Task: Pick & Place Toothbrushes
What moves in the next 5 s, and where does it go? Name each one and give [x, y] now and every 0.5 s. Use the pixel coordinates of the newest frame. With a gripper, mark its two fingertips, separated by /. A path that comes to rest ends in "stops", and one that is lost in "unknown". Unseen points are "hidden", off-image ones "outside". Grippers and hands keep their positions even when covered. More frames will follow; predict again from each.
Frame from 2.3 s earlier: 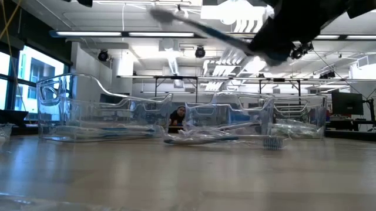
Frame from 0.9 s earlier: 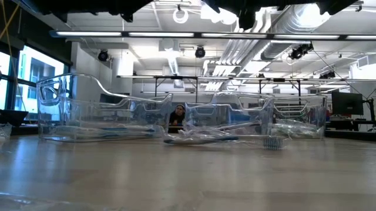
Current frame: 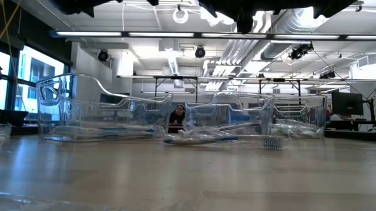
wrapped blue toothbrush: hidden hidden hidden [199, 2] [181, 7] [160, 12] [137, 44] [115, 77] [104, 108] [109, 125] [109, 125]
robot's left gripper: outside outside outside outside outside outside [134, 27]/[134, 26] [114, 70]/[114, 70] [126, 83]/[124, 77] [135, 81]/[131, 76] [148, 38]/[143, 37]
robot's right gripper: [201, 1]/[201, 2] [201, 3]/[201, 4] [201, 3]/[201, 5] outside/[211, 4] outside [278, 15]/[277, 17] [272, 43]/[272, 43] [274, 49]/[274, 50] [276, 49]/[276, 49] [276, 49]/[276, 49] [271, 44]/[271, 44]

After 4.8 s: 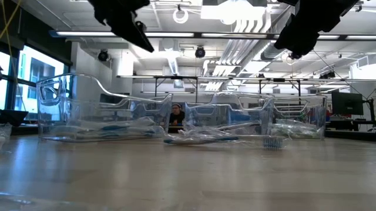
wrapped blue toothbrush: [224, 140] [224, 140] [224, 140] [224, 140] [224, 140] [224, 134] [220, 113] [214, 53] [209, 9] [216, 6] hidden
robot's left gripper: [154, 51]/[149, 49] [142, 24]/[137, 25] outside outside outside outside outside [130, 2]/outside outside outside outside
robot's right gripper: [276, 47]/[276, 47] [268, 50]/[268, 50] [266, 96]/[266, 96] [263, 113]/[262, 116] [257, 144]/[257, 143] [255, 146]/[255, 146] [258, 123]/[257, 124] [241, 64]/[241, 67] [217, 18]/[217, 21] outside/[208, 0] outside

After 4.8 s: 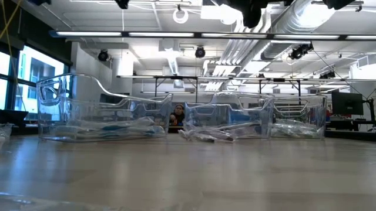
wrapped blue toothbrush: hidden hidden [214, 6] [214, 6] [196, 13] [148, 33] [102, 57] [84, 80] [94, 110] [101, 124] [101, 125]
robot's left gripper: outside outside outside outside outside [150, 10]/[149, 7] [114, 44]/[113, 42] [104, 66]/[103, 64] [111, 83]/[109, 78] [133, 70]/[129, 64] [150, 51]/[145, 46]
robot's right gripper: outside outside outside/[207, 3] [206, 0]/[207, 3] outside/[216, 9] [246, 35]/[243, 47] [246, 41]/[244, 51] stops

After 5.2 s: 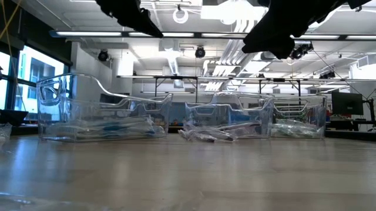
clear bin with pink toothbrushes: [229, 117] [227, 117] [224, 117] [222, 117] stops
clear bin with green toothbrushes: [293, 117] [293, 117] [293, 117] [293, 117] [293, 117] [293, 117] [293, 117] [293, 117] [296, 117] [301, 118] [304, 118]
robot's left gripper: [162, 37]/[157, 35] [156, 18]/[151, 17] outside outside outside stops
robot's right gripper: [245, 43]/[244, 50] [251, 85]/[251, 85] [229, 112]/[229, 112] [232, 109]/[232, 109] [215, 105]/[215, 105] [255, 126]/[255, 126] [287, 126]/[287, 126] [303, 127]/[303, 127] [289, 126]/[289, 126] [316, 126]/[316, 126] [303, 127]/[303, 127]

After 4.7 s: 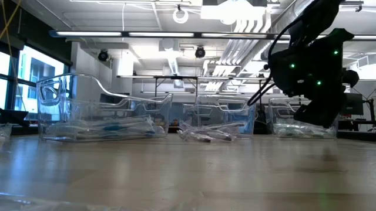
robot's right gripper: [328, 124]/[328, 124] [269, 103]/[269, 103] [236, 97]/[236, 97] [237, 104]/[237, 104] [259, 111]/[259, 111] [252, 93]/[252, 93] [246, 70]/[246, 70] [253, 56]/[253, 56] [243, 83]/[243, 83] [231, 97]/[231, 97] [224, 107]/[227, 108]

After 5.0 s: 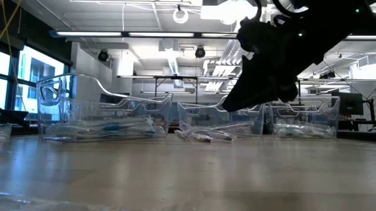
wrapped pink toothbrush: [209, 133] [209, 133] [209, 133] [209, 133] [209, 133] [209, 133] [209, 133] [208, 133] [209, 126] [217, 85] [226, 72]
robot's right gripper: [224, 107]/[227, 108] [221, 126]/[232, 128] [220, 131]/[231, 132] [213, 132]/[224, 133] [216, 137]/[224, 138] [220, 140]/[227, 140] [219, 139]/[226, 140] [222, 140]/[223, 140] [223, 137]/[224, 137] [234, 88]/[235, 89] [238, 66]/[238, 66]

